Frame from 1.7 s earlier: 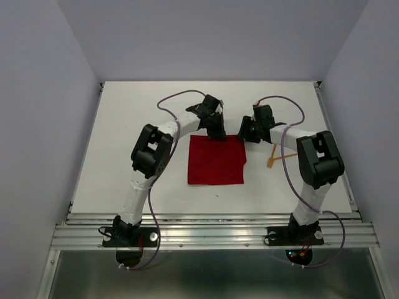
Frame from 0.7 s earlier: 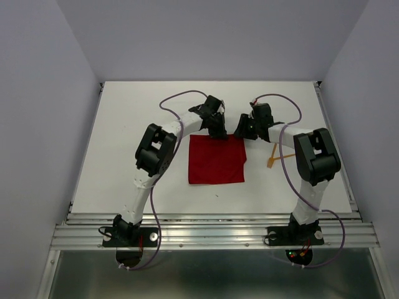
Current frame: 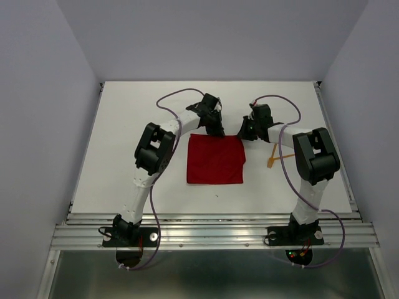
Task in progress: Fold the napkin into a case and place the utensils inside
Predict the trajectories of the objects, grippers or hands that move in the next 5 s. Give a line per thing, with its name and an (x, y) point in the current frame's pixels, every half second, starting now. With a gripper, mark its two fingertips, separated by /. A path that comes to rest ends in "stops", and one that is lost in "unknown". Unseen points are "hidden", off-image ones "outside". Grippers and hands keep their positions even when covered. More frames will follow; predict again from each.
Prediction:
red cloth napkin: (216, 159) (214, 159) (212, 159) (212, 159) (211, 158) (209, 157) (206, 157) stops
robot's left gripper: (225, 136)/(225, 136) (223, 133)/(223, 133) (228, 133)/(228, 133) (227, 140)/(227, 140) (228, 139)/(228, 139) (227, 139)/(227, 139) (221, 139)/(221, 139) (215, 141)/(216, 141) (210, 136)/(217, 135) (224, 129)/(238, 129) (223, 137)/(236, 138)
robot's right gripper: (236, 137)/(236, 137) (236, 137)/(236, 137) (235, 138)/(235, 138) (234, 138)/(234, 138) (229, 135)/(229, 135) (224, 134)/(224, 134) (223, 133)/(223, 133) (224, 133)/(224, 133) (236, 129)/(249, 135) (253, 150)/(267, 157) (257, 149)/(271, 155)

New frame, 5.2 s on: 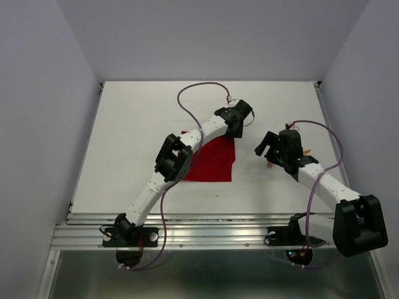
robot's left gripper: (225, 136)/(235, 137) (228, 137)/(228, 137) (228, 140)/(228, 140) (227, 139)/(227, 139) (225, 137)/(225, 137) (224, 135)/(224, 135) (224, 134)/(224, 134) (223, 133)/(223, 133) (222, 135)/(222, 135) stops
robot's right gripper: (257, 149)/(271, 156) (257, 149)/(271, 156) (246, 153)/(260, 158) (226, 160)/(237, 164) (216, 160)/(221, 161) (217, 156)/(218, 157) (224, 150)/(224, 150) (228, 157)/(228, 157) (231, 159)/(231, 159) (219, 162)/(229, 160) (221, 150)/(233, 151)

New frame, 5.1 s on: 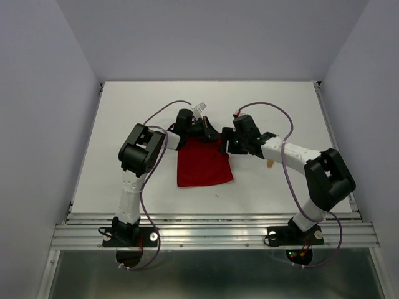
red cloth napkin: (203, 162) (203, 162) (200, 162) (199, 162) (198, 162) (198, 161) (196, 162) stops
robot's left gripper: (222, 136)/(222, 136) (222, 137)/(222, 137) (220, 138)/(221, 138) (212, 133)/(220, 130) (207, 131)/(207, 131) (205, 143)/(205, 143) stops
robot's right gripper: (219, 150)/(231, 150) (218, 151)/(220, 151) (218, 147)/(218, 147) (219, 149)/(219, 149) (218, 149)/(218, 149) (217, 148)/(217, 148) (210, 148)/(210, 148) (209, 150)/(209, 150) (207, 151)/(207, 151) (202, 153)/(207, 152) (202, 152)/(206, 150)

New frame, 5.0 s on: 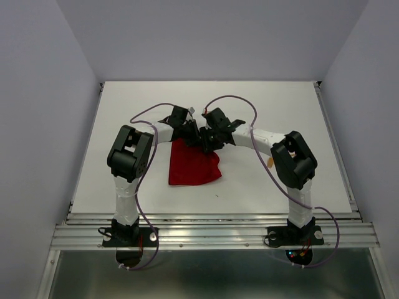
robot's left gripper: (206, 144)/(206, 144) (206, 144)/(206, 144) (205, 143)/(205, 143) (203, 142)/(203, 142) (197, 140)/(198, 140) (190, 142)/(201, 135) (197, 139)/(205, 133) (198, 140)/(208, 133) (203, 144)/(207, 141) (205, 143)/(205, 143) (206, 142)/(206, 142)
robot's right gripper: (202, 152)/(207, 151) (200, 151)/(205, 150) (198, 152)/(203, 151) (198, 154)/(206, 152) (195, 153)/(203, 150) (195, 153)/(202, 150) (195, 155)/(202, 152) (197, 158)/(202, 153) (197, 159)/(202, 154) (201, 156)/(212, 148) (215, 148)/(225, 148)

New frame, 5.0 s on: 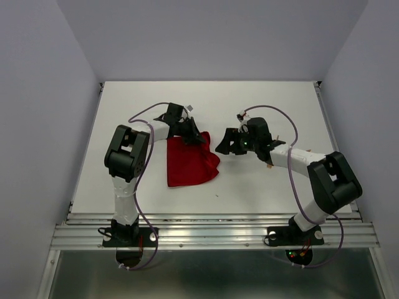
robot's right gripper: (215, 150)/(226, 149) (213, 159)/(218, 159) (211, 161)/(213, 161) (210, 165)/(211, 164) (209, 166)/(213, 164) (209, 169)/(214, 167) (213, 174)/(217, 171) (209, 167)/(217, 164) (203, 169)/(211, 167) (194, 168)/(202, 164) (188, 169)/(197, 164)

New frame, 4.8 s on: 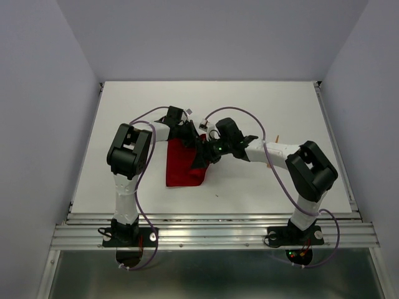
red cloth napkin: (188, 161) (188, 161) (186, 161) (191, 165) (192, 166) (192, 166) (192, 166) (195, 168) (195, 173) stops
robot's left gripper: (205, 144)/(205, 144) (205, 144)/(205, 144) (198, 143)/(203, 140) (197, 141)/(201, 138) (198, 139)/(209, 134) (204, 142)/(213, 139) (207, 144)/(214, 142) (211, 143)/(211, 143) (208, 149)/(208, 149) stops
robot's right gripper: (191, 168)/(199, 163) (189, 174)/(198, 170) (190, 176)/(199, 171) (196, 183)/(204, 176) (199, 185)/(205, 177) (199, 185)/(205, 177) (199, 185)/(205, 177) (201, 186)/(209, 176) (206, 173)/(219, 164) (210, 154)/(222, 152) (203, 157)/(215, 154)

